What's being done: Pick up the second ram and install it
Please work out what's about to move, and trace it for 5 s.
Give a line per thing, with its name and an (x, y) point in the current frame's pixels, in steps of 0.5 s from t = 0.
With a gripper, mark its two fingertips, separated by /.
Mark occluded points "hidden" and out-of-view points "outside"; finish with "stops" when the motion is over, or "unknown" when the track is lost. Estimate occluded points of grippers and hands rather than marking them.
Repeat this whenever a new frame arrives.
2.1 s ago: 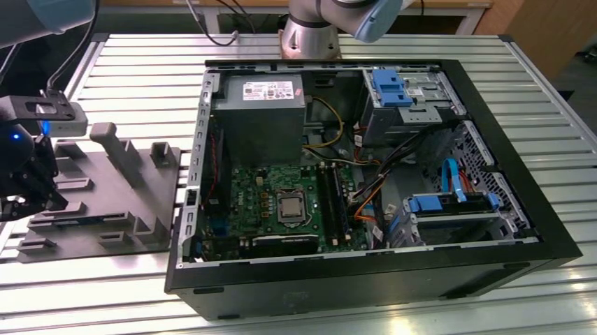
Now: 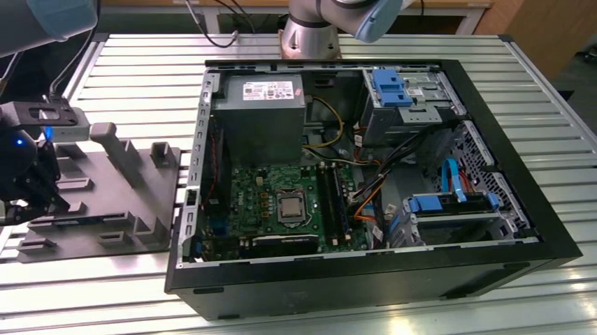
gripper: (59, 210)/(59, 211) (60, 212)/(60, 212) (61, 213)/(61, 213) (63, 213)/(62, 214) (63, 214)/(63, 214) (63, 213)/(63, 214) (65, 208)/(61, 220) stops

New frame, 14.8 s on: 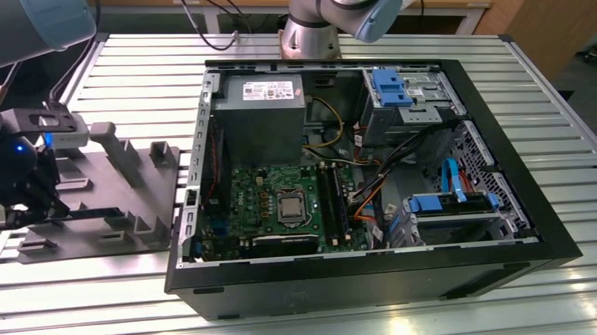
RAM stick: (73, 215) (72, 215) (72, 214) (72, 214) (71, 213) (70, 213) (69, 211) (67, 210) (66, 209) stops
gripper: (59, 214)/(58, 214) (58, 213)/(58, 214) (57, 213)/(57, 213) (57, 212)/(57, 213) (56, 211)/(56, 212) (55, 211)/(55, 212) (54, 210)/(54, 211) (53, 209)/(52, 209) (51, 207)/(50, 208) stops

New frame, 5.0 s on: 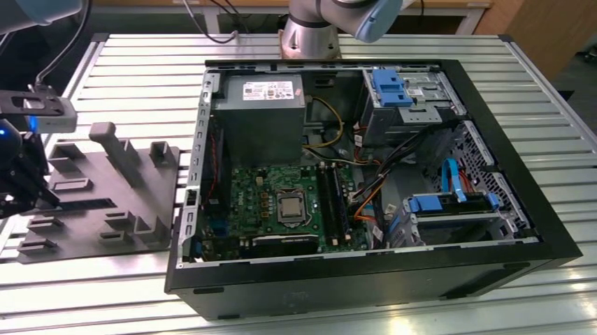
RAM stick: (63, 207) (62, 205) (60, 204) (59, 202) (58, 201) (56, 199) (54, 198) (52, 196) (51, 195) (49, 193) (47, 191)
gripper: (48, 205)/(47, 206) (46, 203)/(46, 204) (44, 202)/(44, 203) (43, 201)/(42, 202) (41, 199)/(40, 200) (39, 198)/(38, 199) (36, 196)/(36, 197) (34, 194)/(34, 195) (32, 193)/(32, 193) (29, 190)/(28, 191) (26, 188)/(26, 189)

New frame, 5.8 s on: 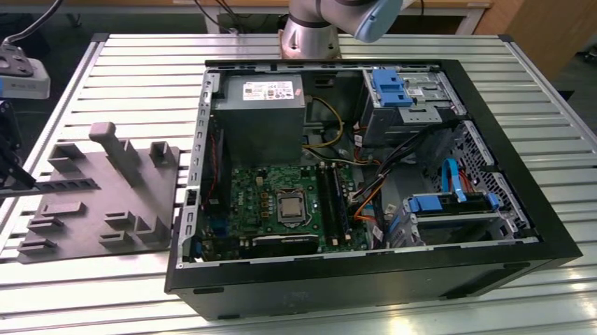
RAM stick: (44, 188) (41, 186) (39, 184) (37, 182) (35, 180) (33, 178) (31, 176) (28, 173) (26, 170) (24, 168) (21, 167)
gripper: (22, 185)/(22, 186) (20, 183)/(19, 184) (18, 181)/(17, 182) (15, 179)/(15, 180) (12, 177)/(11, 178) (9, 174)/(8, 175) (6, 172)/(5, 173) (3, 170)/(3, 171) outside outside outside

